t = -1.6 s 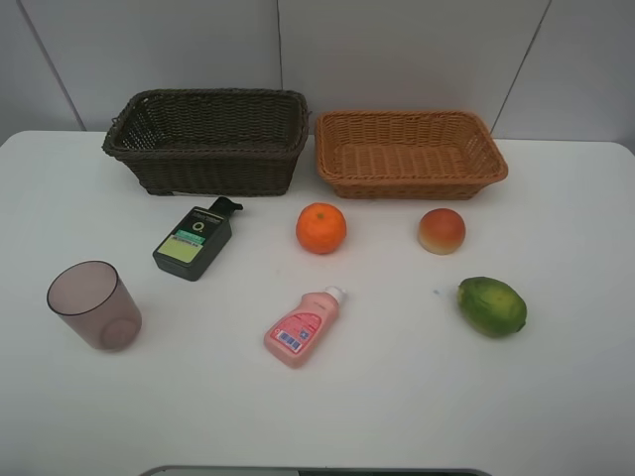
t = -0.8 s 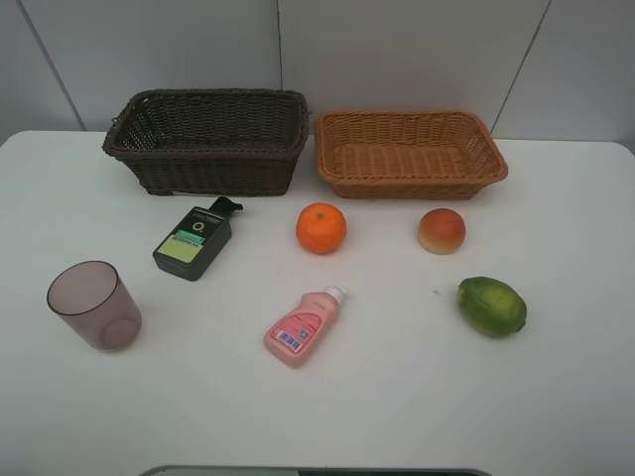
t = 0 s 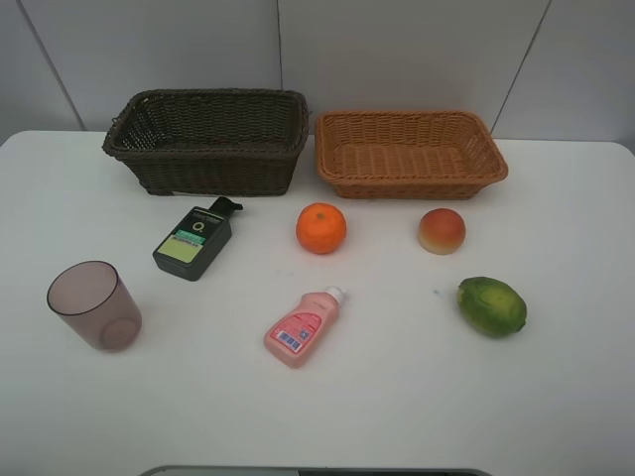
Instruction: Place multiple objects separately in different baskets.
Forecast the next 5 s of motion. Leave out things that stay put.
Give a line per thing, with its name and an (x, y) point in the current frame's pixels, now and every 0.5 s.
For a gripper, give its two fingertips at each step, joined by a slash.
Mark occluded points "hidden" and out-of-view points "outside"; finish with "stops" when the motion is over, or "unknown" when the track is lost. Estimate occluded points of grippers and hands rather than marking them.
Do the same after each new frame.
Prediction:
green mango: (492, 306) (492, 306) (492, 306) (492, 306) (492, 306) (492, 306) (492, 306) (492, 307) (493, 307) (493, 307) (491, 275)
black robot gripper: outside outside outside outside (520, 269)/(602, 263) (481, 290)/(553, 279) (462, 311)/(532, 297) (457, 327)/(527, 310) (461, 328)/(526, 311) (463, 328)/(524, 311) (457, 295)/(520, 279)

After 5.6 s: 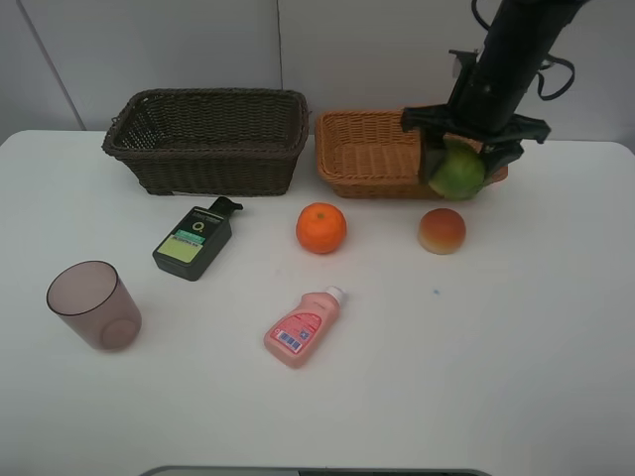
green mango: (455, 170) (422, 126) (417, 138) (408, 147) stops
black robot gripper: (425, 181)/(484, 178) (396, 137)/(444, 133) (393, 148)/(438, 144) (385, 156)/(431, 152) (383, 138)/(435, 137) (386, 130)/(445, 130) (399, 159)/(462, 157) (408, 203)/(472, 203) (411, 215)/(473, 217) (415, 224)/(475, 225) (412, 232)/(471, 232)

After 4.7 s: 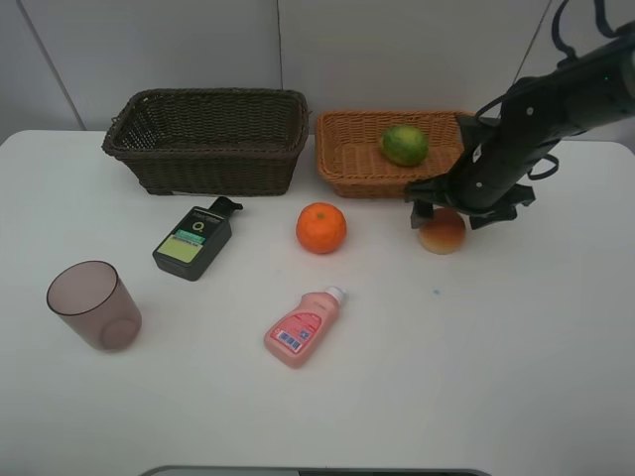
red-yellow peach: (442, 231) (442, 231) (442, 231) (443, 231) (447, 228) (459, 217) (472, 176) (453, 152) (448, 144) stops
black robot gripper: (415, 227)/(473, 228) (411, 235)/(469, 235) (411, 239)/(467, 238) (416, 240)/(467, 237) (422, 237)/(471, 234) (432, 226)/(484, 223) (444, 187)/(500, 182) (428, 160)/(478, 156) (424, 149)/(471, 146) (421, 148)/(471, 146) (408, 144)/(466, 143)

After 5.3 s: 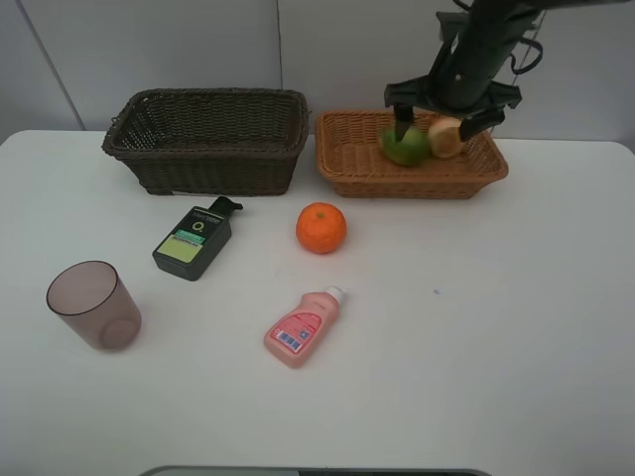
orange: (321, 228) (321, 228) (321, 228) (321, 228) (321, 228) (321, 228) (321, 228) (322, 227) (325, 220) (364, 196) (390, 140)
black robot gripper: (399, 140)/(463, 140) (317, 150)/(393, 159) (284, 171)/(360, 184) (284, 207)/(354, 214) (286, 217)/(353, 224) (288, 226)/(353, 231) (292, 230)/(351, 234) (295, 231)/(349, 235) (297, 226)/(353, 226) (333, 211)/(391, 193) (358, 151)/(418, 138)

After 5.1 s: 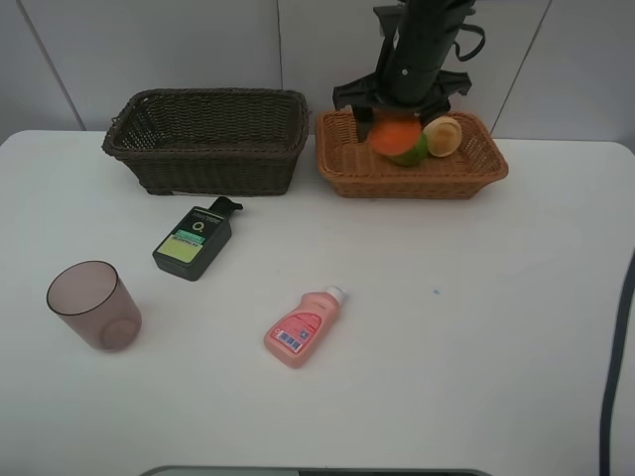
orange: (394, 130) (367, 135) (360, 145) (354, 156) hidden hidden hidden hidden hidden hidden hidden
black robot gripper: (362, 140)/(422, 129) (339, 142)/(394, 132) (337, 139)/(393, 130) (334, 139)/(393, 130) (313, 182)/(381, 188) (292, 225)/(369, 246) (280, 259)/(361, 289) (279, 284)/(356, 316) (278, 306)/(350, 338) (282, 309)/(344, 337) (296, 317)/(337, 335)

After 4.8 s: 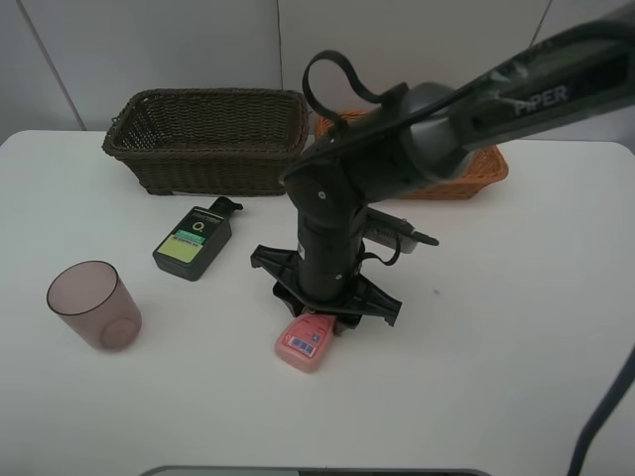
pink bottle with white cap: (311, 329) (312, 330) (292, 292) (286, 210) (267, 121) (242, 63) (232, 93) (234, 119) (225, 147) stops
black robot gripper: (296, 316)/(336, 334) (297, 317)/(338, 335) (271, 286)/(317, 295) (259, 211)/(306, 199) (241, 119)/(286, 107) (219, 63)/(262, 53) (214, 103)/(253, 95) (218, 122)/(261, 112) (218, 125)/(280, 114) (251, 123)/(311, 130) (319, 157)/(387, 148)

